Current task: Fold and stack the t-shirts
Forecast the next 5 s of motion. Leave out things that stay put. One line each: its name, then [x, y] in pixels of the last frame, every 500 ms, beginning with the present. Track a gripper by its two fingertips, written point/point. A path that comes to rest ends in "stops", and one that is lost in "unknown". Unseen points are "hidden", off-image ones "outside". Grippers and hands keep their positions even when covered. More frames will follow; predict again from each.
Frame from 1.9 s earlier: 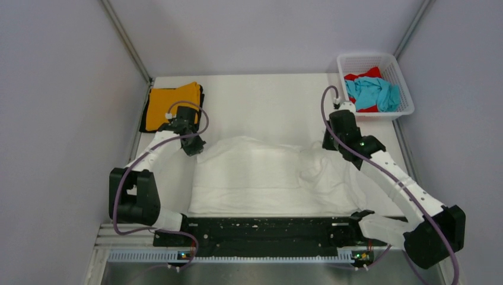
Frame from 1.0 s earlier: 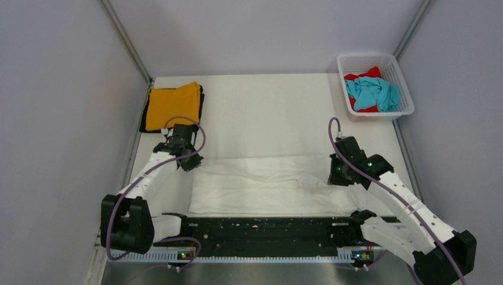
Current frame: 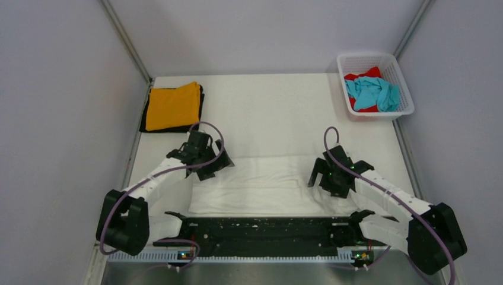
white t-shirt: [273, 187] [262, 170] [263, 151] [271, 142] [271, 142] [271, 142] [271, 142] [271, 142] [270, 139] [269, 124] [269, 120]
robot's left gripper: [215, 175]/[233, 164] [227, 178]/[244, 168] [244, 183]/[262, 174] [267, 184]/[287, 178] [238, 193]/[259, 190] [240, 206]/[251, 204] [249, 204]/[249, 204] [249, 204]/[249, 204] [250, 196]/[250, 196] [249, 146]/[249, 146] [249, 127]/[249, 127]
robot's right gripper: [310, 185]/[331, 193] [298, 144]/[318, 150] [269, 103]/[286, 104] [258, 91]/[274, 91] [288, 95]/[309, 99] [296, 169]/[315, 174] [294, 191]/[309, 195] [298, 203]/[299, 203] [294, 195]/[294, 196] [290, 147]/[290, 147] [291, 126]/[292, 127]

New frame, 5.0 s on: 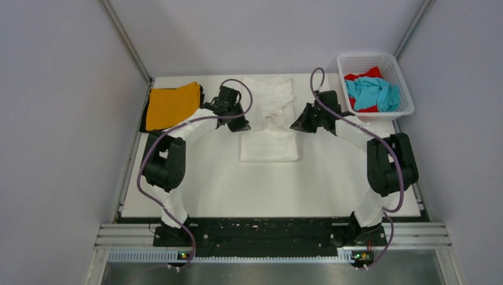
robot's left gripper: [249, 128]/[249, 128] [239, 127]/[256, 119] [232, 160]/[247, 151] [245, 161]/[248, 160] [247, 165]/[247, 165] [247, 177]/[247, 177] [248, 119]/[248, 119] [251, 98]/[251, 98] [241, 109]/[257, 103] [247, 118]/[257, 115] [254, 114]/[254, 114]
robot's right gripper: [292, 127]/[292, 127] [287, 115]/[301, 123] [293, 153]/[306, 159] [294, 155]/[299, 158] [297, 165]/[297, 165] [302, 179]/[302, 179] [301, 118]/[301, 118] [299, 97]/[300, 98] [298, 95]/[311, 104] [303, 101]/[319, 108] [308, 110]/[324, 116]

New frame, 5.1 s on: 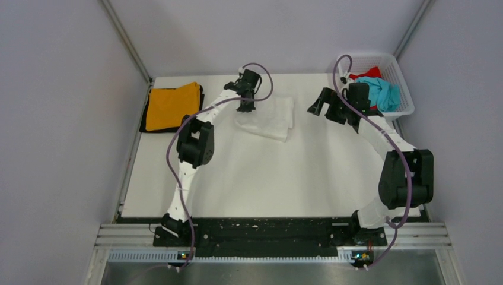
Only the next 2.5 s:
white t-shirt: [266, 118] [216, 101] [193, 92] [186, 93] [182, 98] [179, 101]
robot's left gripper: [246, 110]/[246, 110] [203, 87]/[203, 87] [181, 76]/[181, 76] [156, 100]/[156, 100] [144, 110]/[163, 100] [170, 150]/[189, 139]
robot's right gripper: [309, 110]/[326, 116] [311, 107]/[329, 112] [311, 107]/[330, 112] [313, 109]/[331, 114] [320, 116]/[340, 123] [339, 146]/[360, 155]

